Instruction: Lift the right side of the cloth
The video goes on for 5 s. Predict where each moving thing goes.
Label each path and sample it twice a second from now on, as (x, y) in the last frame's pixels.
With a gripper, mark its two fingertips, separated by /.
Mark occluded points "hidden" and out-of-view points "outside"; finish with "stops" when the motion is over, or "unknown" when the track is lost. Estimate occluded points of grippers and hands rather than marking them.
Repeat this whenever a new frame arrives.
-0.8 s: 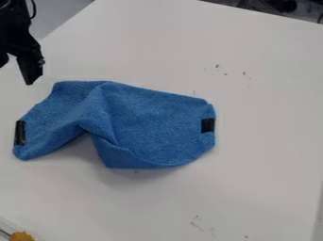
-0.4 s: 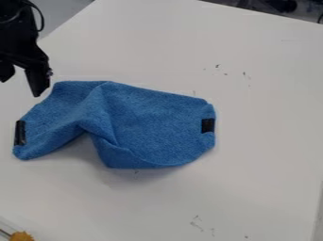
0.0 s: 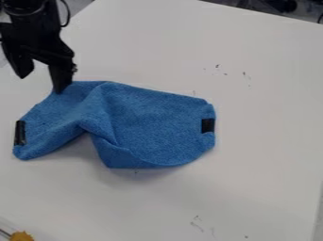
black robot gripper: (22, 78)/(58, 94) (72, 113)/(111, 126) (103, 141)/(144, 152) (105, 161)/(146, 170) (102, 167)/(140, 177) (110, 171)/(129, 176) (116, 159)/(128, 163) (121, 144)/(129, 147) (138, 144)/(146, 145) (137, 143)/(162, 147) (143, 135)/(184, 144)

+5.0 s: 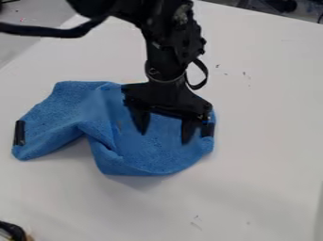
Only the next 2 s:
black robot gripper: (143, 135)/(184, 144) (168, 137)/(202, 146) (193, 138)/(220, 148) (204, 139)/(230, 147) (207, 138)/(225, 143)

